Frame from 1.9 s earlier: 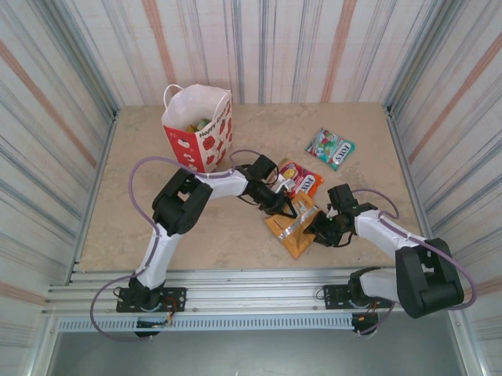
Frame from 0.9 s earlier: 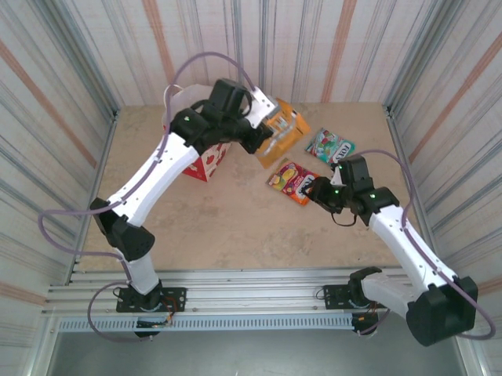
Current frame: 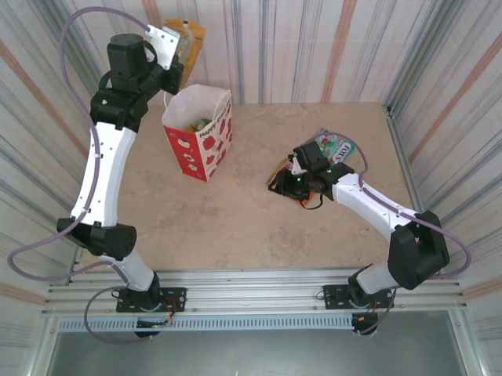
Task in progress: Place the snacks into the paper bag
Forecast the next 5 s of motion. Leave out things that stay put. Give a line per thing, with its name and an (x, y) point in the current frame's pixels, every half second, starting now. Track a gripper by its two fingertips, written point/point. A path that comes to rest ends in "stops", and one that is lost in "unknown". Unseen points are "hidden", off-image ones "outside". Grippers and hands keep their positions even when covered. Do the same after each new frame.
orange snack pouch: (180, 52) (185, 83) (195, 108) (198, 116) (200, 123) (200, 130) (199, 134) hidden (198, 128) stops
robot's left gripper: (176, 59)/(176, 59) (187, 90)/(187, 90) (195, 109)/(196, 109) (202, 121)/(205, 121) (184, 112)/(194, 115) (196, 102)/(203, 105) (195, 120)/(202, 124) (191, 124)/(200, 128) (192, 90)/(207, 98) (202, 131)/(217, 141) (213, 176)/(225, 183)
robot's right gripper: (269, 189)/(281, 193) (266, 192)/(278, 196) (265, 195)/(277, 199) (265, 195)/(277, 199) (264, 192)/(276, 196) (264, 192)/(276, 196) (265, 193)/(277, 197) (265, 195)/(277, 198) (270, 187)/(283, 191) (306, 184)/(318, 192) (303, 188)/(315, 198)

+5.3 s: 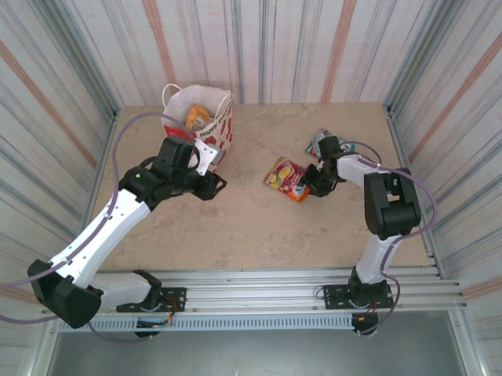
red and orange Fox's candy packet: (289, 179) (288, 177) (287, 178) (273, 183) (264, 190) (256, 178) (238, 136) (226, 126) (213, 117) (204, 110) (210, 117)
robot's left gripper: (213, 178)/(225, 184) (213, 181)/(224, 187) (221, 178)/(232, 187) (235, 174)/(242, 185) (247, 186)/(248, 197) (246, 188)/(246, 190) (216, 126)/(218, 129) (179, 75)/(183, 77) (194, 109)/(197, 110) (197, 117)/(200, 118) (197, 122)/(202, 123)
robot's right gripper: (298, 185)/(308, 193) (298, 185)/(301, 186) (295, 180)/(295, 179) (285, 184)/(285, 184) (278, 187)/(278, 187) (274, 185)/(276, 177) (283, 179)/(294, 162) (278, 179)/(290, 166) (278, 183)/(290, 172) stops

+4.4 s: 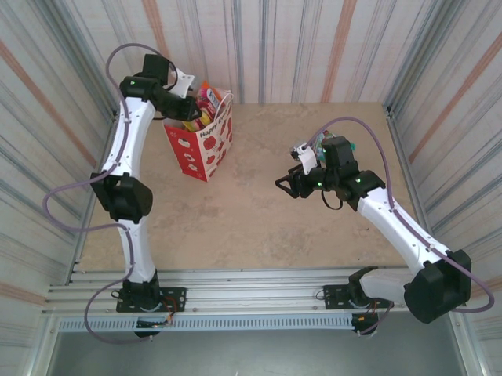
red and orange Fox's candy packet: (203, 109) (209, 116) (215, 123) stops
teal Fox's candy packet: (330, 149) (330, 149) (330, 149) (330, 149) (330, 149) (330, 149) (328, 148) (324, 150) (317, 158) (303, 168) (293, 172)
robot's left gripper: (197, 115)/(200, 115) (197, 121)/(201, 122) (189, 114)/(199, 116) (183, 123)/(196, 129) (214, 187)/(224, 192) (237, 199)/(247, 204) (249, 194)/(259, 199) (257, 181)/(268, 188) (272, 155)/(282, 165) (283, 154)/(287, 167) (290, 159)/(290, 173)
robot's right gripper: (277, 184)/(289, 174) (277, 184)/(289, 174) (278, 181)/(290, 171) (297, 164)/(312, 164) (333, 156)/(345, 166) (335, 148)/(348, 158) (336, 151)/(341, 156) (338, 154)/(339, 154) (321, 158)/(322, 158) (314, 167)/(314, 166) (305, 171)/(306, 170)

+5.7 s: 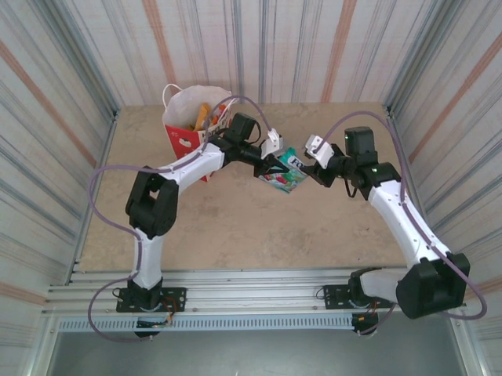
orange snack pouch: (202, 125) hidden (202, 125) hidden hidden (199, 128) (197, 127) hidden hidden hidden (253, 151)
teal Fox's candy packet: (285, 170) (274, 115) (239, 70) (224, 92) (209, 113) (212, 123) (209, 125) (209, 125) hidden hidden (265, 152)
red and white paper bag: (199, 132) (199, 132) (199, 132) (200, 133) (201, 133) (202, 134) (202, 134) (202, 134) (202, 135) (209, 137) (252, 154)
robot's left gripper: (287, 166)/(288, 170) (270, 111)/(272, 116) (230, 69)/(235, 74) (201, 88)/(206, 92) (204, 111)/(208, 114) (204, 113)/(213, 119) (200, 108)/(210, 115) (203, 112)/(215, 124) (218, 122)/(226, 135) (232, 131)/(232, 132) (282, 146)/(282, 147)
robot's right gripper: (301, 169)/(308, 157) (305, 147)/(322, 139) (277, 165)/(291, 157) (276, 168)/(290, 161) (273, 173)/(287, 167) (272, 173)/(287, 168) (269, 172)/(283, 167) (264, 169)/(278, 165) (264, 168)/(278, 164) (269, 165)/(283, 163) (287, 166)/(302, 167)

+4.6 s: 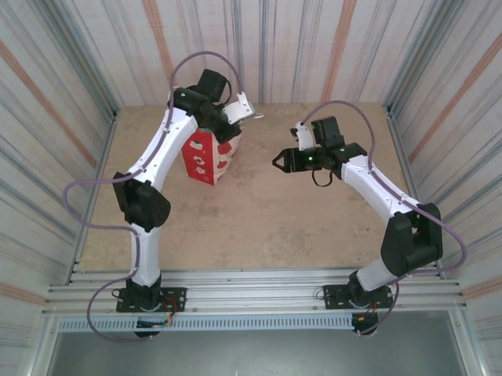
red and white paper bag: (210, 138) (263, 158) stops
robot's left gripper: (238, 134)/(238, 134) (290, 149)/(291, 151) (284, 130)/(295, 142) (200, 108)/(220, 114) (201, 158)/(216, 157) (226, 175)/(238, 174) (232, 185)/(244, 184) (212, 171)/(229, 169) (162, 167)/(190, 166) (147, 180)/(175, 179) (149, 179)/(175, 178)
robot's right gripper: (273, 164)/(288, 162) (292, 167)/(308, 169) (305, 164)/(321, 169) (304, 167)/(319, 174) (296, 168)/(310, 176) (287, 165)/(301, 172) (279, 159)/(292, 166) (290, 161)/(305, 169) (319, 157)/(343, 167) (333, 173)/(359, 177) (333, 175)/(358, 178)

